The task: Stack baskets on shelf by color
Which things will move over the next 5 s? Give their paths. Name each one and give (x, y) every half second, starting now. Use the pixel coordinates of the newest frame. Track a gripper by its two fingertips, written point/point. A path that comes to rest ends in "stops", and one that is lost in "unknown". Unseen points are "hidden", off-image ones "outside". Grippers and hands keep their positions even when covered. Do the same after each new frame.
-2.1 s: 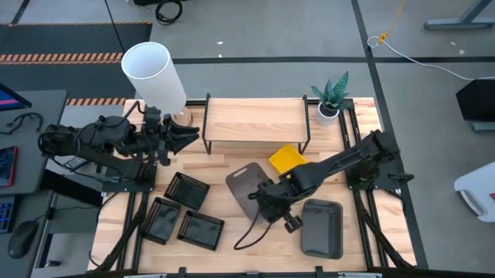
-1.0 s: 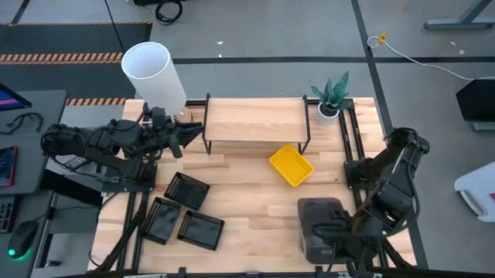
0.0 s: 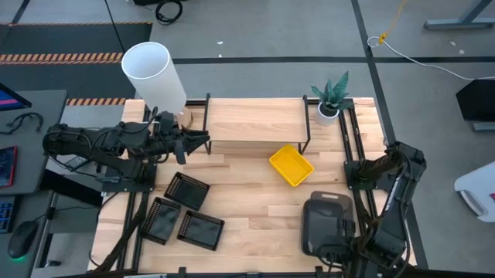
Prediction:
robot's left gripper: (208, 133)/(210, 137) (208, 133)/(210, 137) (208, 133)/(210, 137) (209, 146)/(210, 149) (201, 179)/(204, 182) (171, 208)/(175, 213) (176, 206)/(180, 212) (171, 210)/(174, 216) (171, 214)/(175, 218) stops
robot's right gripper: (332, 254)/(332, 254) (326, 254)/(326, 254) (326, 257)/(327, 251) (321, 249)/(322, 239) (304, 228)/(306, 219) (298, 224)/(300, 214) stops

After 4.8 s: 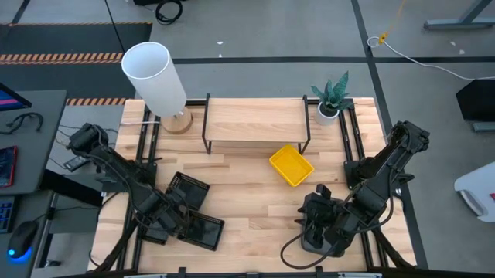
black plastic basket: (160, 221) (158, 221) (158, 221) (158, 221) (157, 223) (154, 225) (164, 213) (177, 198) (183, 188) stops
robot's left gripper: (172, 215)/(178, 219) (169, 215)/(174, 219) (170, 215)/(175, 218) (172, 218)/(177, 221) (175, 224)/(176, 224) (171, 229)/(172, 229) (184, 225)/(184, 226) (191, 208)/(191, 208) (186, 203)/(186, 203) stops

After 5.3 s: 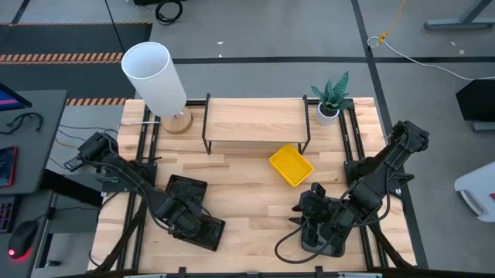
black plastic basket: (202, 231) (202, 231) (202, 232) (202, 233) (202, 234) (192, 215) (182, 197) (181, 193) stops
robot's left gripper: (186, 205)/(186, 211) (202, 219)/(202, 227) (215, 215)/(213, 221) (214, 215)/(213, 221) (212, 221)/(212, 221) (209, 209)/(209, 209) (192, 184)/(192, 184) (193, 179)/(193, 179) (190, 182)/(190, 182) (191, 183)/(191, 183) (193, 180)/(191, 186)
robot's right gripper: (290, 219)/(292, 210) (289, 219)/(292, 209) (287, 219)/(289, 209) (286, 219)/(288, 210) (284, 217)/(287, 208) (284, 217)/(286, 208) (282, 216)/(285, 207) (282, 216)/(285, 207) (282, 216)/(285, 207) (281, 216)/(284, 207) (278, 213)/(280, 204)

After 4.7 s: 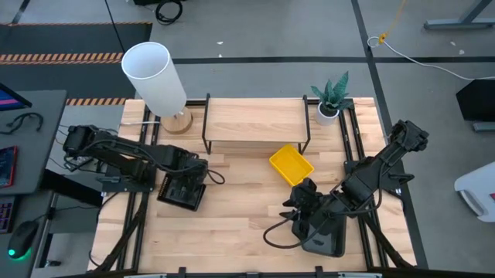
robot's left gripper: (192, 182)/(191, 184) (192, 178)/(191, 187) (187, 184)/(189, 192) (196, 179)/(198, 185) (194, 193)/(196, 199) (185, 207)/(185, 214) (182, 207)/(181, 220) (181, 210)/(180, 220) (182, 209)/(180, 219) (182, 208)/(181, 218) (180, 212)/(178, 222)

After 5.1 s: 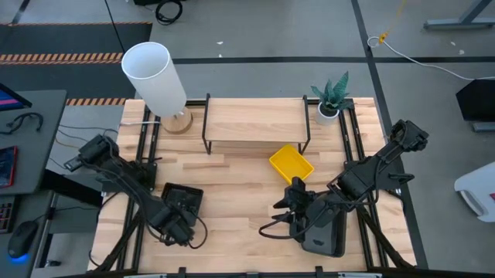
black plastic basket: (180, 201) (181, 201) (184, 199) (201, 199) (217, 170) (229, 151) (239, 136) (249, 121) (248, 118) (239, 127) (239, 122)
black plastic basket: (180, 201) (181, 201) (184, 199) (201, 199) (217, 170) (229, 151) (239, 136) (249, 121) (248, 118) (239, 127) (239, 122)
black plastic basket: (180, 201) (181, 201) (184, 199) (201, 199) (217, 170) (229, 151) (239, 136) (249, 121) (248, 118) (239, 127) (239, 122)
robot's left gripper: (180, 212)/(178, 222) (177, 207)/(175, 216) (179, 212)/(179, 213) (204, 213)/(205, 213) (227, 178)/(228, 178) (243, 149)/(243, 149) (246, 135)/(246, 135) (239, 132)/(238, 133) (236, 124)/(236, 124) (228, 131)/(227, 131) (228, 124)/(226, 126)
robot's right gripper: (272, 218)/(273, 208) (272, 219)/(273, 209) (272, 219)/(273, 209) (272, 219)/(273, 210) (273, 222)/(274, 212) (275, 223)/(276, 213) (275, 223)/(276, 213) (275, 224)/(276, 214) (281, 232)/(281, 223) stops

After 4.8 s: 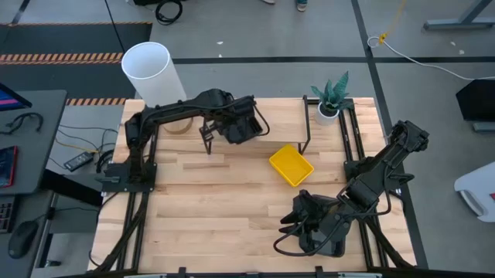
black plastic basket: (239, 123) (239, 120) (239, 120) (239, 119) (238, 118) (238, 118) (238, 118) (237, 117) (236, 115) (236, 114) (232, 113)
black plastic basket: (239, 123) (239, 120) (239, 120) (239, 119) (238, 118) (238, 118) (238, 118) (237, 117) (236, 115) (236, 114) (232, 113)
black plastic basket: (239, 123) (239, 120) (239, 120) (239, 119) (238, 118) (238, 118) (238, 118) (237, 117) (236, 115) (236, 114) (232, 113)
robot's left gripper: (228, 128)/(227, 129) (230, 122)/(224, 129) (230, 118)/(226, 129) (238, 115)/(242, 121) (229, 107)/(232, 111) (228, 95)/(233, 101) (237, 126)/(239, 132) (227, 124)/(228, 130) (240, 122)/(241, 128) (250, 122)/(252, 134) (247, 125)/(250, 136)
robot's right gripper: (280, 231)/(280, 223) (279, 229)/(280, 221) (281, 219)/(282, 211) stops

